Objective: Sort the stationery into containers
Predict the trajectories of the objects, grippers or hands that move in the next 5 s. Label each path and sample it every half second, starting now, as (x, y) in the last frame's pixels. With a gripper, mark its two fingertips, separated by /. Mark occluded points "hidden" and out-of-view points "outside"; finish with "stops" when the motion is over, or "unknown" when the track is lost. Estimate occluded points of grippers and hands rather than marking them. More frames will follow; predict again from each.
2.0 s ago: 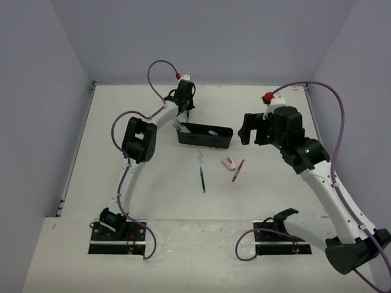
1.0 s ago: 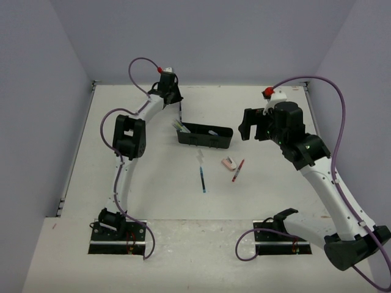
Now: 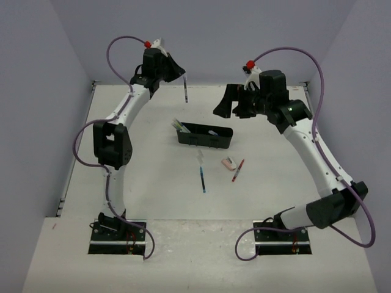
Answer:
dark purple pen: (186, 88) (207, 91) (212, 98) (223, 120) (226, 112) (224, 119) (223, 124) (218, 131) stops
robot's left gripper: (184, 72)/(184, 72) (208, 70)/(209, 70) (210, 77)/(211, 76) (175, 68)/(193, 62) (162, 98)/(180, 96) (162, 101)/(180, 99) (163, 105)/(181, 103) (172, 114)/(190, 114) (153, 140)/(175, 137) (140, 142)/(163, 138) (146, 146)/(168, 143)
robot's right gripper: (215, 112)/(233, 111) (201, 94)/(215, 96) (208, 93)/(208, 93) (219, 118)/(219, 118) (223, 108)/(224, 108) (220, 116)/(221, 116) (219, 122)/(221, 120) (219, 121)/(226, 117) (213, 122)/(226, 120) (194, 171)/(216, 170) (236, 176)/(244, 179)

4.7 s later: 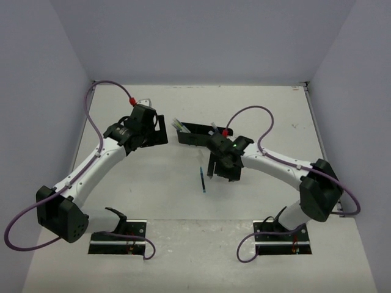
red pen: hidden (238, 170) (239, 171) (239, 171) (239, 172) (244, 164) (249, 153) (248, 149) (246, 148) (245, 149) (243, 150)
robot's left gripper: (142, 142)/(164, 139) (151, 149)/(172, 146) (158, 148)/(178, 145) (158, 145)/(179, 143) (162, 141)/(182, 139) (162, 140)/(183, 138) (179, 150)/(200, 149) (197, 154)/(202, 152) (195, 159)/(201, 157) (194, 161)/(199, 160) (194, 163)/(196, 162)
robot's right gripper: (212, 176)/(230, 179) (242, 170)/(248, 173) (238, 164)/(243, 166) (239, 167)/(243, 169) (239, 171)/(242, 172) (239, 175)/(240, 175) (250, 152)/(250, 152) (247, 152)/(248, 152) (246, 151)/(246, 151) stops

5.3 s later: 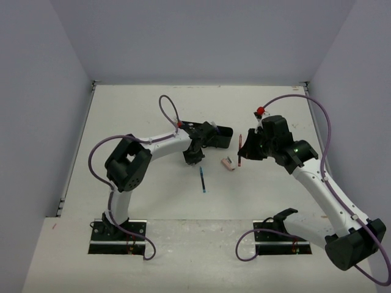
red pen: (240, 150) (225, 151) (222, 177) (218, 182) (210, 173) (209, 174) (208, 172) (208, 169) (208, 166) (205, 159) (204, 156)
clear pen cap: (194, 164) hidden (202, 130) (197, 141) (204, 143) (205, 144) (206, 145) (206, 144) (206, 144) (204, 138) (202, 135)
robot's left gripper: (192, 163)/(194, 163) (196, 120)/(198, 120) (201, 132)/(203, 132) (199, 143)/(199, 144) (205, 145)/(205, 146) (205, 147)/(206, 148) (207, 148)/(207, 148) (207, 147)/(208, 148) (207, 147)/(208, 147) (205, 145)/(206, 146) (207, 151)/(207, 151)
robot's right gripper: (240, 153)/(240, 153) (223, 155)/(224, 155) (222, 179)/(222, 179) (216, 185)/(217, 185) (209, 176)/(210, 176) (208, 176)/(208, 176) (209, 176)/(209, 176) (209, 173)/(209, 172) (208, 167)/(208, 167) (205, 162)/(205, 161) (205, 159)/(205, 159)

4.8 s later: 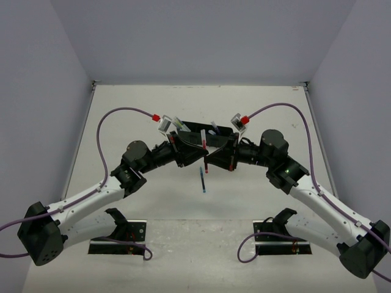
red pen: (205, 156) (204, 156) (203, 155) (203, 153) (203, 152) (203, 151) (201, 149) (197, 148) (196, 152) (205, 167) (206, 165)
clear pen cap: (203, 135) (202, 136) (201, 134) (202, 133) (201, 135) (201, 136) (199, 134) (192, 129) (191, 133) (203, 154) (203, 152)
robot's left gripper: (206, 149)/(207, 151) (206, 152)/(206, 152) (205, 148)/(206, 152) (193, 133)/(202, 139) (199, 123)/(204, 126) (201, 125)/(203, 126) (203, 128)/(203, 128) (194, 129)/(195, 129) (193, 132)/(194, 132) (205, 157)/(205, 158) (208, 147)/(211, 164)
robot's right gripper: (205, 159)/(205, 159) (202, 161)/(203, 159) (197, 162)/(198, 161) (198, 159)/(198, 159) (198, 158)/(198, 157) (197, 156)/(198, 155) (197, 154)/(197, 154) (194, 152)/(194, 151) (190, 154)/(190, 153) (200, 174)/(200, 173) (200, 172)/(200, 171)

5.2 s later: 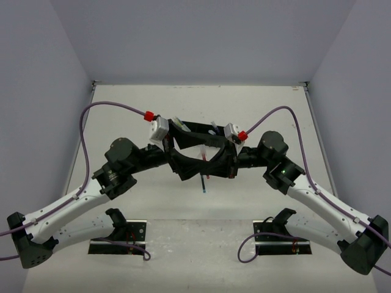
red pen: (206, 164) (206, 164) (206, 164) (205, 160) (203, 156) (206, 159) (206, 160) (206, 160) (207, 161) (211, 167) (212, 167)
clear pen cap: (203, 151) (203, 151) (204, 151) (202, 144) (199, 138) (204, 144) (204, 146) (204, 146) (205, 148) (211, 153) (212, 154)
robot's left gripper: (206, 140)/(212, 162) (204, 137)/(207, 144) (207, 143)/(208, 144) (207, 139)/(207, 140) (203, 142)/(204, 143) (207, 143)/(213, 152) (207, 140)/(214, 155) (210, 145)/(210, 146) (210, 147)/(210, 147) (217, 156)/(218, 157) (218, 157)/(219, 157)
robot's right gripper: (200, 171)/(200, 170) (201, 171)/(201, 170) (201, 171)/(201, 170) (201, 165)/(201, 164) (197, 162)/(197, 161) (201, 166)/(201, 165) (201, 167)/(201, 166) (201, 168)/(201, 167) (202, 175)/(200, 163) (201, 169)/(201, 168) (202, 168)/(202, 167)

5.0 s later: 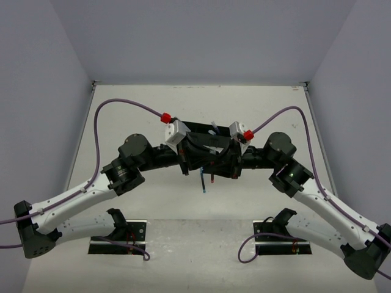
red pen: (213, 167) (212, 155) (219, 128) (222, 122) (223, 124) (221, 127) (220, 129) stops
clear pen cap: (213, 154) (212, 141) (218, 115) (221, 110) (221, 113) (219, 117) (216, 121) (214, 125) stops
blue pen: (203, 179) (203, 179) (203, 179) (203, 179) (203, 179) (203, 179) (203, 179) (203, 179) (214, 173) (225, 165) (242, 172)
robot's left gripper: (219, 157)/(219, 158) (208, 129)/(221, 151) (153, 114)/(176, 118) (174, 143)/(193, 154) (173, 148)/(192, 159) (159, 152)/(181, 157) (149, 160)/(172, 165) (152, 161)/(174, 167) (151, 161)/(174, 167) (169, 161)/(189, 168) (194, 150)/(202, 155)
robot's right gripper: (203, 168)/(203, 167) (201, 153)/(202, 152) (216, 124)/(217, 124) (218, 117)/(219, 117) (216, 120)/(223, 116) (221, 122)/(229, 120) (206, 168)/(217, 167) (202, 180)/(208, 180) (203, 180)/(204, 180) (226, 166)/(227, 166) (242, 171)/(243, 171)

